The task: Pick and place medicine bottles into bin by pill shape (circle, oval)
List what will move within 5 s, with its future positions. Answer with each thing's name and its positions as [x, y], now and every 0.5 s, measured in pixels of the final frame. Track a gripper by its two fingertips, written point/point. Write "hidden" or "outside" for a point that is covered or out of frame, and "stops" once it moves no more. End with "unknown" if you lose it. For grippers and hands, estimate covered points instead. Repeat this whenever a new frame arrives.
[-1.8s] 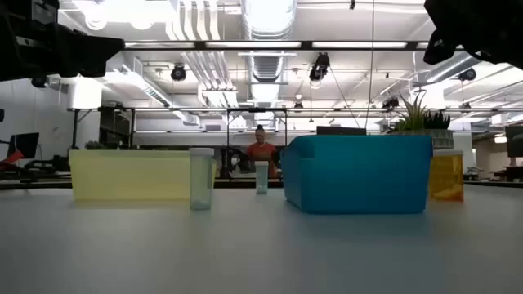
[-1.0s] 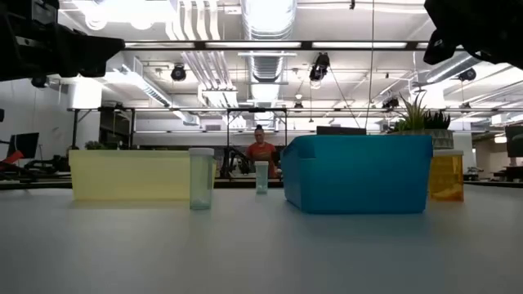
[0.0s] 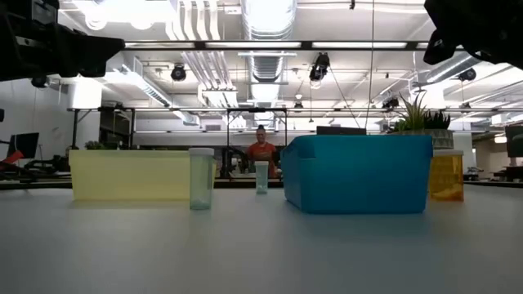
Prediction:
robot's left gripper: [124, 56]/[124, 56] [124, 56]/[124, 56] [124, 56]/[124, 56] [118, 9]/[118, 9] [123, 10]/[123, 10] [141, 3]/[141, 3] outside [247, 29]/[247, 29] [260, 98]/[260, 98] [263, 146]/[263, 146] [263, 148]/[263, 148]
robot's right gripper: [423, 18]/[416, 23] [423, 18]/[416, 23] [423, 14]/[416, 21] [423, 15]/[416, 23] [399, 36]/[396, 41] [389, 16]/[388, 19] [390, 7]/[389, 10] [390, 8]/[388, 11] [390, 8]/[388, 11] stops

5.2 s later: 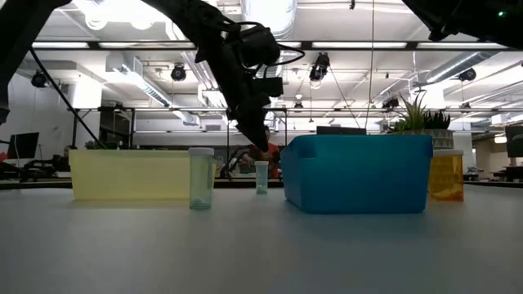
small translucent green pill bottle: [261, 177] [261, 177] [261, 177] [261, 177] [261, 177] [262, 177] [264, 177] [265, 177] [265, 177] [269, 152] [249, 98]
robot's left gripper: [262, 148]/[264, 148] [265, 147]/[268, 152] [262, 158]/[265, 163] [259, 161]/[263, 166] [257, 165]/[259, 169] [258, 165]/[261, 168] [263, 164]/[265, 166] [265, 164]/[268, 166] [266, 164]/[267, 166] [271, 148]/[273, 149] [246, 77]/[248, 75]

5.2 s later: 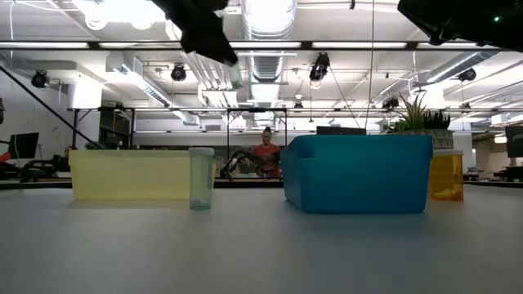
small translucent green pill bottle: [234, 73] [213, 80] [193, 87] [176, 109] [159, 135] [146, 156] hidden hidden hidden hidden hidden
robot's left gripper: [228, 62]/[230, 60] [196, 68]/[199, 66] [188, 80]/[190, 79] [185, 83]/[188, 82] [156, 128]/[161, 129] [145, 148]/[152, 150] [148, 160]/[155, 162] [147, 162]/[153, 165] [145, 162]/[155, 166] [145, 142]/[155, 147] [174, 91]/[180, 92]

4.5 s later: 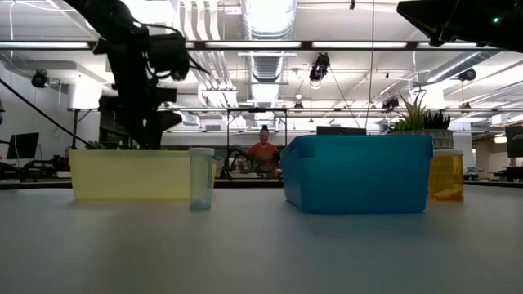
robot's left gripper: [145, 142]/[155, 147] [174, 91]/[180, 92] [204, 26]/[200, 24] [195, 36]/[194, 39] [190, 27]/[191, 30] [192, 33]/[193, 37] [192, 35]/[192, 39] [190, 40]/[191, 45] stops
robot's right gripper: [384, 24]/[384, 26] [383, 27]/[383, 30] [377, 37]/[376, 42] [355, 18]/[355, 23] [321, 39]/[324, 44] [315, 71]/[319, 75] [340, 122]/[346, 125] [348, 136]/[356, 139] [350, 147]/[369, 150] [349, 156]/[368, 158] [348, 166]/[368, 168]

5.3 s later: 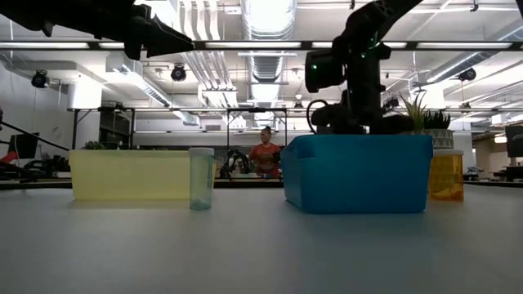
clear bottle with red pills: hidden hidden hidden [344, 113] [346, 97] [332, 116] [335, 144] [342, 157] hidden hidden hidden
robot's right gripper: [354, 171]/[372, 172] [358, 172]/[368, 173] [347, 141]/[356, 142] [337, 106]/[347, 110] [339, 91]/[351, 96] [318, 110]/[330, 116] [329, 140]/[340, 143] [336, 152]/[345, 153] [343, 161]/[351, 160] [338, 161]/[349, 160] [337, 153]/[349, 153]

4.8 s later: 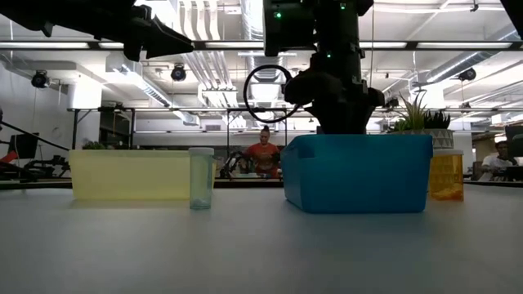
robot's left gripper: [190, 43]/[191, 48] [190, 43]/[191, 48] [190, 41]/[191, 46] [192, 48]/[195, 47] [202, 49]/[204, 43] [226, 44]/[227, 36] [194, 53]/[199, 30] outside outside outside outside
robot's right gripper: [337, 161]/[349, 159] [338, 136]/[349, 135] [328, 96]/[335, 97] [300, 68]/[300, 72] [308, 12]/[305, 18] outside outside outside outside stops

